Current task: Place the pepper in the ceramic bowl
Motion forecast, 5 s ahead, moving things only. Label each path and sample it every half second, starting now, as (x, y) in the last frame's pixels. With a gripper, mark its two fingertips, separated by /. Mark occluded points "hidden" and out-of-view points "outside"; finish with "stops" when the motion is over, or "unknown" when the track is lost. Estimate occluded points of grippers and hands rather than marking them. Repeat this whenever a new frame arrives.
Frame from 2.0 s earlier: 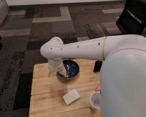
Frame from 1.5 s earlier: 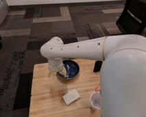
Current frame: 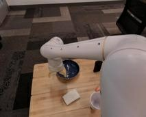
robot's right gripper: (52, 77)/(66, 75) (52, 77)/(66, 75) (52, 77)/(66, 75) (52, 77)/(66, 75) (52, 77)/(66, 75) (52, 76)/(66, 75) (61, 73)/(75, 73) (77, 69)/(91, 70) (77, 69)/(90, 70) (83, 70)/(96, 74) (91, 73)/(104, 80)

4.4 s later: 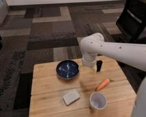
orange carrot-shaped pepper: (103, 84) (103, 84) (103, 84) (103, 84) (103, 84) (103, 84) (101, 85) (98, 85) (90, 80) (81, 72) (73, 66)
robot's right gripper: (81, 69)/(94, 72) (89, 73)/(103, 79) (94, 76)/(107, 82) (96, 75)/(109, 81) (96, 76)/(109, 80) (97, 78)/(110, 82) (100, 80)/(108, 83) (99, 81)/(100, 81) (91, 75)/(92, 76) (80, 67)/(81, 67) (73, 63)/(74, 63)

